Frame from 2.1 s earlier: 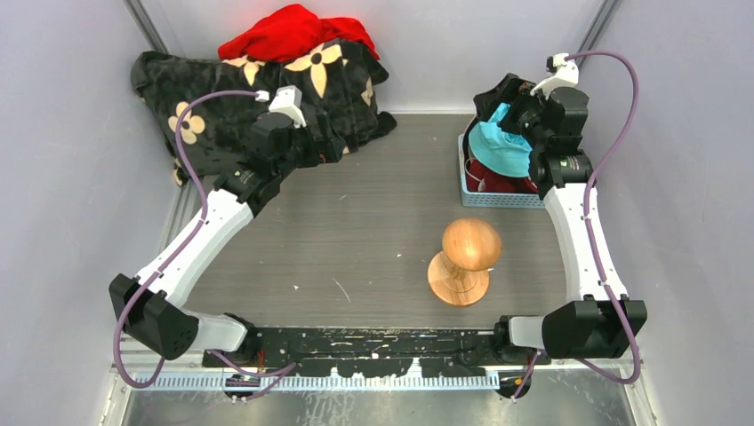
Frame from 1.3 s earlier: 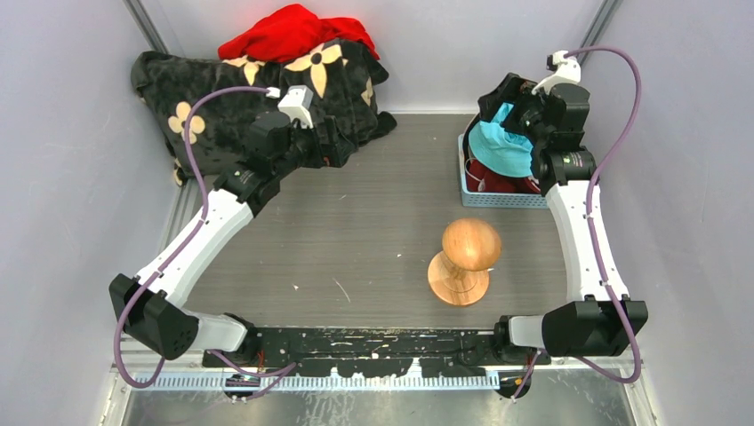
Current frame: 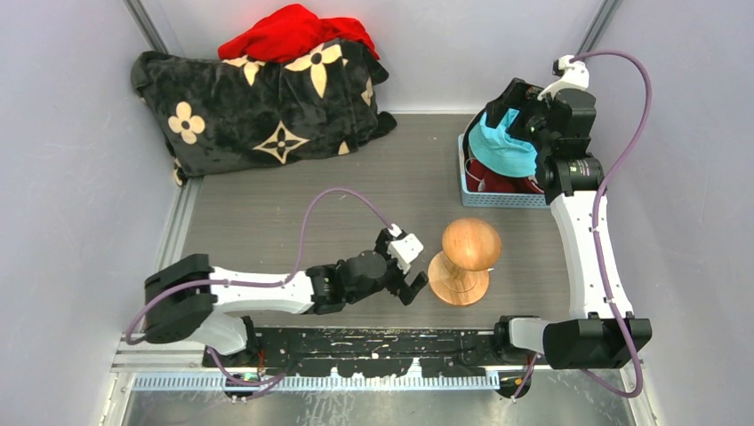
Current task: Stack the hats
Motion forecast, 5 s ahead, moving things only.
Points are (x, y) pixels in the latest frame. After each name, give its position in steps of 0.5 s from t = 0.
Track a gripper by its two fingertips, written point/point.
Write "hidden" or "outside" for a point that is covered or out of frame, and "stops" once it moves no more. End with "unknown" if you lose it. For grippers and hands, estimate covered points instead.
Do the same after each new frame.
wooden hat stand: (465, 261) (465, 261) (464, 258) (452, 240) (419, 210) (388, 187) (380, 180) stops
turquoise bucket hat: (508, 140) (508, 140) (508, 140) (508, 140) (508, 140) (508, 140) (508, 140) (508, 139) (513, 132) (517, 124) (503, 107)
robot's left gripper: (404, 249)/(427, 278) (434, 248)/(460, 277) (450, 240)/(479, 268) (430, 215)/(460, 236) (394, 188)/(427, 202) (363, 170)/(396, 178) (355, 166)/(387, 172) (367, 171)/(400, 181) (383, 192)/(417, 204) (377, 172)/(418, 184) (349, 157)/(390, 166)
robot's right gripper: (489, 105)/(525, 115) (499, 103)/(534, 115) (503, 102)/(538, 114) (503, 100)/(537, 112) (500, 101)/(534, 113) (498, 101)/(531, 113) (502, 101)/(535, 113) (502, 112)/(534, 126) (520, 123)/(528, 127) (537, 108)/(537, 109) (519, 63)/(519, 63)

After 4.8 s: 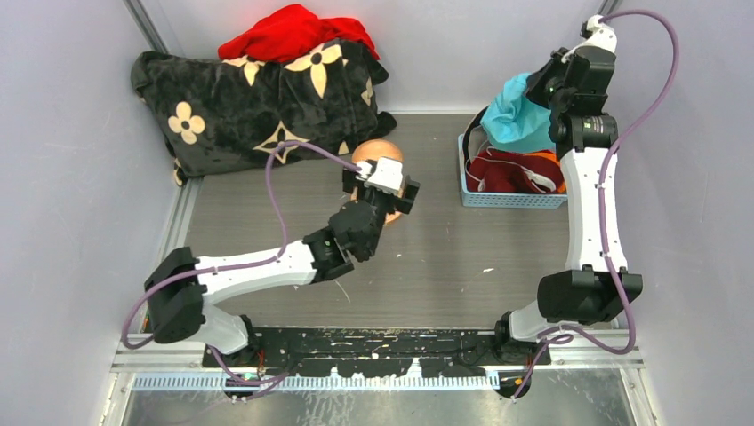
turquoise bucket hat: (521, 117) (464, 88) (417, 116) (380, 145) (388, 151) (379, 178) stops
robot's left gripper: (366, 161)/(407, 173) (323, 153)/(367, 159) (286, 158)/(331, 157) (263, 160)/(308, 156) (274, 162)/(319, 160) (276, 162)/(321, 159) (285, 158)/(329, 156) (294, 151)/(338, 152) (297, 151)/(340, 152) stops
robot's right gripper: (530, 78)/(530, 78) (480, 48)/(480, 48) (400, 59)/(401, 58) (375, 108)/(375, 108) (394, 111)/(394, 111) (388, 110)/(409, 112) (405, 110)/(428, 114) (475, 100)/(507, 113) (500, 109)/(531, 125) (506, 119)/(535, 136) (518, 129)/(543, 147)

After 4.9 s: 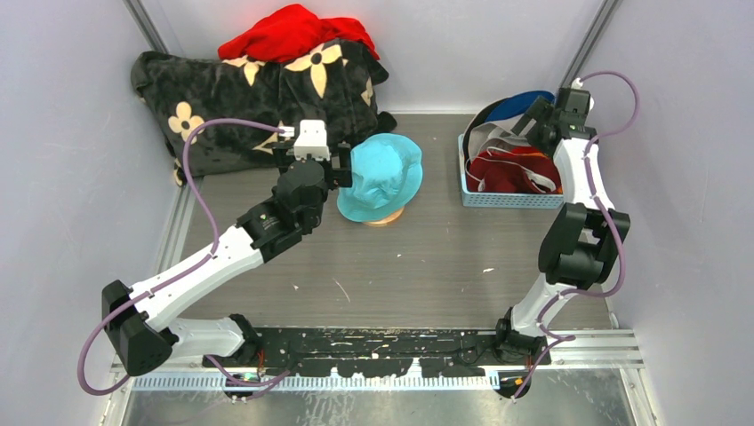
grey bucket hat: (517, 138) (517, 138) (516, 134) (506, 122) (489, 103) (433, 99) (390, 94) (377, 100) (371, 112) (371, 138) (372, 160)
robot's left gripper: (300, 153)/(342, 154) (303, 155)/(345, 156) (303, 155)/(344, 155) (306, 156)/(347, 156) (306, 156)/(347, 157) (291, 157)/(333, 155) (278, 157)/(321, 155) (278, 160)/(321, 159) stops
robot's right gripper: (515, 132)/(541, 150) (523, 122)/(544, 139) (532, 125)/(532, 125) (545, 78)/(545, 78) (507, 66)/(507, 66) (431, 62)/(432, 62) (384, 62)/(384, 62) (363, 93)/(363, 92) (366, 111)/(366, 111) (372, 157)/(373, 157) (387, 185)/(387, 185)

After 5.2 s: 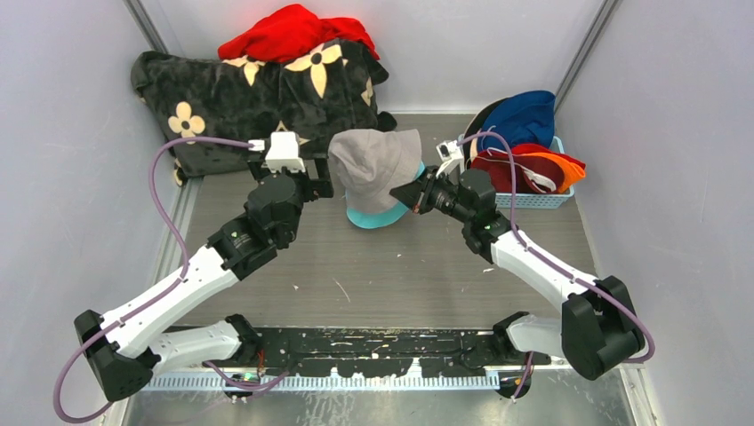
robot's left gripper: (282, 163)/(325, 162) (291, 156)/(334, 157) (302, 143)/(345, 146) (300, 130)/(341, 132) (301, 131)/(341, 133) (300, 133)/(341, 134) (298, 139)/(338, 140) (292, 159)/(325, 153) (300, 163)/(327, 154) stops
robot's right gripper: (392, 190)/(392, 190) (406, 183)/(409, 184) (434, 164)/(451, 170) (422, 151)/(433, 157) (413, 139)/(418, 144) (414, 143)/(414, 143) (419, 156)/(419, 156) (418, 160)/(419, 160) (414, 155)/(416, 156) (457, 122)/(468, 129) (499, 139)/(518, 146)

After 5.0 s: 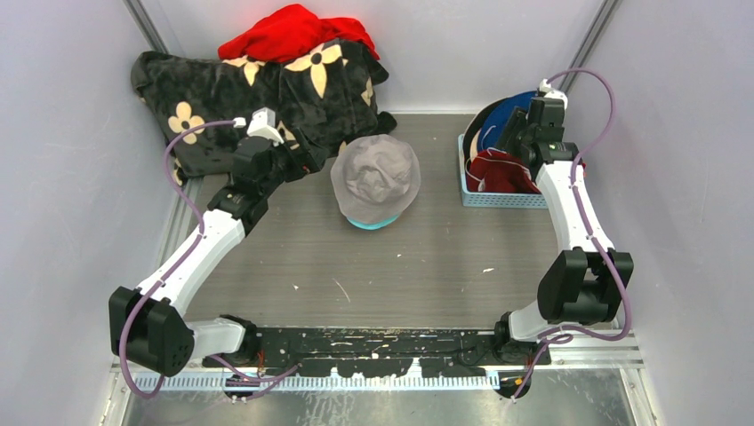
maroon bucket hat: (512, 172) (512, 172) (512, 172) (506, 165) (466, 99) (430, 103) (426, 94) (466, 104) (481, 104) (457, 106) (454, 101)
robot's right gripper: (501, 142)/(520, 149) (509, 165)/(530, 172) (517, 177)/(536, 184) (522, 164)/(523, 164) (496, 82)/(497, 82) (458, 86)/(458, 87) (455, 73)/(456, 73) (492, 86)/(492, 87) (497, 94)/(498, 94) (468, 90)/(469, 90) (450, 61)/(451, 61)

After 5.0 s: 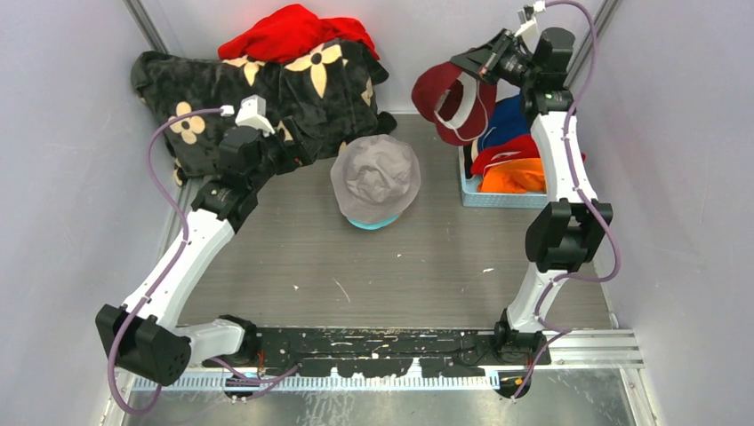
maroon bucket hat: (454, 101) (396, 74) (344, 86) (319, 125) (312, 143) (325, 140) (345, 145) (367, 158) (378, 172) stops
robot's left gripper: (290, 150)/(319, 141) (283, 150)/(312, 142) (265, 149)/(297, 141) (254, 153)/(287, 145) (245, 157)/(279, 148) (247, 158)/(280, 150) (251, 158)/(284, 150) (264, 158)/(296, 150) (277, 156)/(307, 148) (294, 159)/(323, 151) (302, 159)/(330, 151)
robot's right gripper: (449, 60)/(450, 60) (398, 35)/(398, 35) (346, 48)/(346, 48) (308, 83)/(308, 83) (321, 113)/(321, 113) (346, 115)/(346, 115) (373, 121)/(373, 121) (411, 152)/(411, 152) (421, 161)/(427, 166) (427, 155)/(432, 164) (422, 147)/(424, 152)

